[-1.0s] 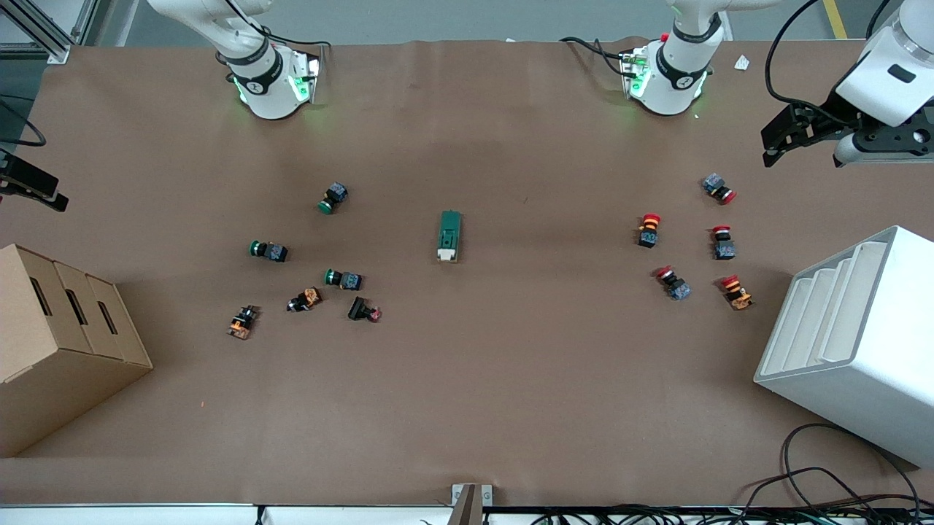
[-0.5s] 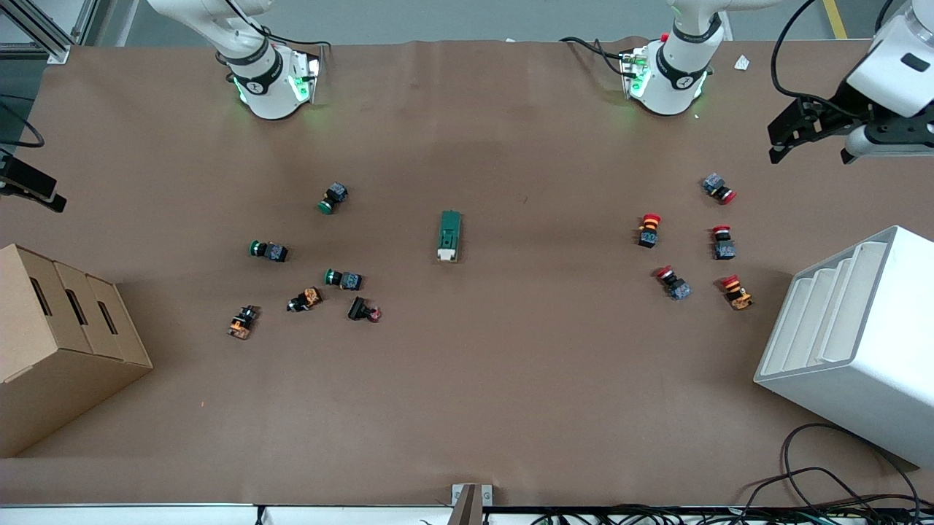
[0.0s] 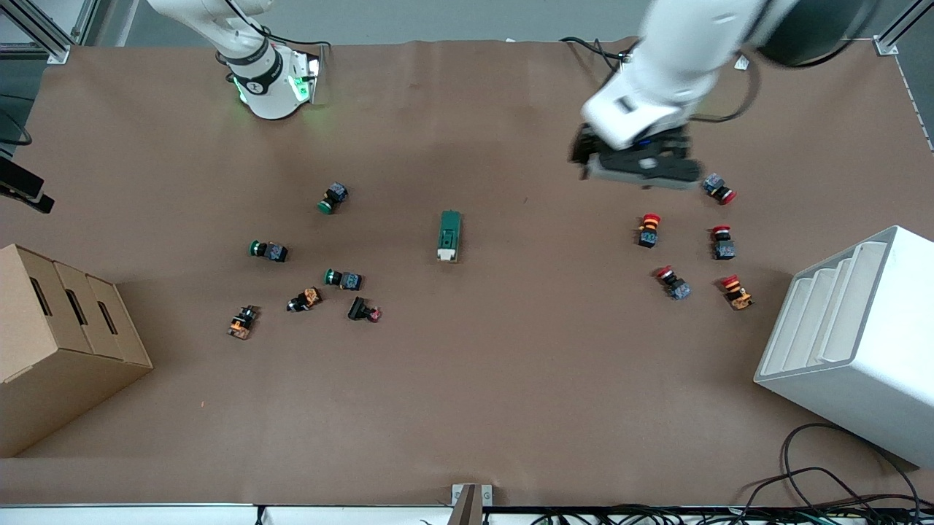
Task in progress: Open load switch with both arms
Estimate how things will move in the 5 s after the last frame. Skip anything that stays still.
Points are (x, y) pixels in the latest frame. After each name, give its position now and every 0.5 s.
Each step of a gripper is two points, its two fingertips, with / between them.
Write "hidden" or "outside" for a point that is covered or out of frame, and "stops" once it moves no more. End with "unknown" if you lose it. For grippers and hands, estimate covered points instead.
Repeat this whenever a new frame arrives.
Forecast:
robot's left gripper: (587, 175)/(645, 183) (455, 164)/(501, 161) (428, 180)/(466, 172) (431, 206)/(466, 203) (438, 213)/(473, 212) (439, 212)/(474, 210) (440, 212)/(474, 211) (440, 213)/(475, 211) (441, 213)/(475, 212) (438, 212)/(473, 209) (419, 192)/(462, 181)
robot's right gripper: outside/(48, 207) outside/(59, 228) (66, 264)/(118, 270) (206, 246)/(248, 274) (377, 237)/(396, 274) (425, 234)/(438, 270) (431, 223)/(443, 258) (437, 198)/(451, 233) (438, 189)/(452, 223) (344, 223)/(376, 252) (194, 275)/(243, 283)

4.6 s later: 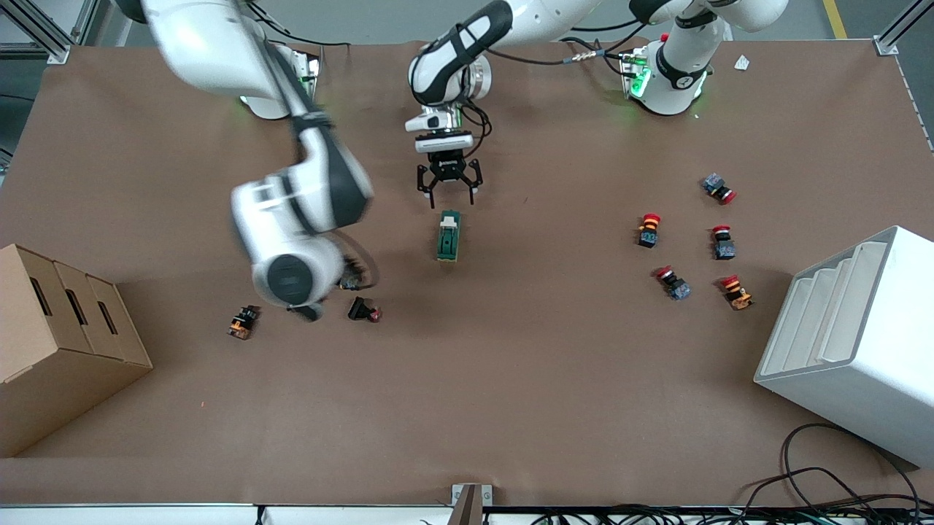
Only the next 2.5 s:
robot's left gripper: (435, 209)/(471, 205) (426, 193)/(470, 181) (548, 207)/(607, 199) (696, 192)/(763, 195) (742, 171)/(806, 175) (749, 166)/(813, 170)
robot's right gripper: (313, 235)/(349, 261) (175, 278)/(226, 284) (88, 277)/(144, 278) (69, 273)/(127, 274) (55, 233)/(115, 234) (54, 199)/(112, 199)

